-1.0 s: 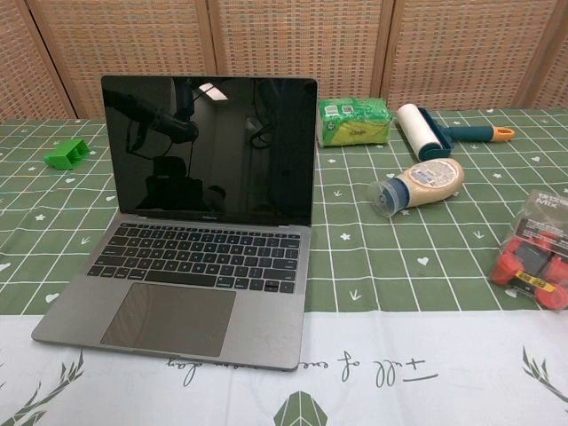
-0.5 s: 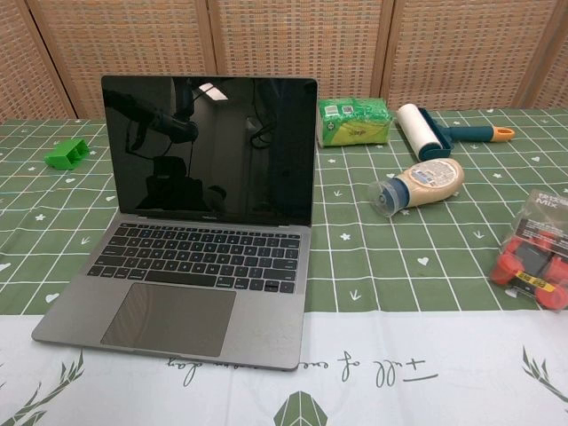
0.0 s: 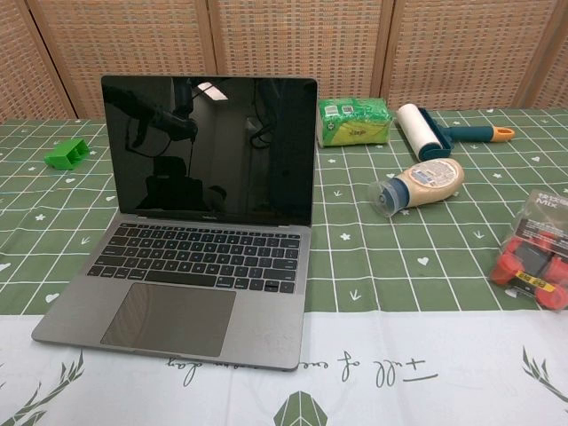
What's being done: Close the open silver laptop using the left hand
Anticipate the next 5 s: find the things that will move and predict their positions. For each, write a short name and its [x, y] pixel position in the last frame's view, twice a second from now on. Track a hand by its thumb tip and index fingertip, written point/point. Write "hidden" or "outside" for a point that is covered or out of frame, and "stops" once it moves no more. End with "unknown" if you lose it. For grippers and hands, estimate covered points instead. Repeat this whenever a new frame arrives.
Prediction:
silver laptop: [195, 225] [195, 225] [195, 225] [195, 225] [195, 225] [195, 227] [191, 231] [186, 240] [182, 260] [180, 278] [179, 290]
five-fingered robot hand: outside [18, 34]/[21, 0] [91, 0]/[130, 0] [174, 25]/[217, 36] [176, 40]/[212, 67] [179, 42]/[202, 80] [176, 48]/[193, 91] [170, 66]/[191, 112] [162, 109]/[181, 160] [163, 157]/[181, 207] [166, 214]/[181, 259]

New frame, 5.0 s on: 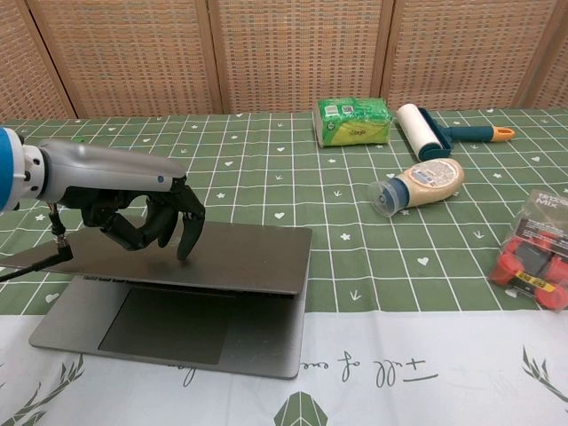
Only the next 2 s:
five-fingered robot hand: [166, 214]/[181, 259] [169, 252]/[182, 297] [165, 264]/[178, 309] [155, 227]/[201, 221] outside

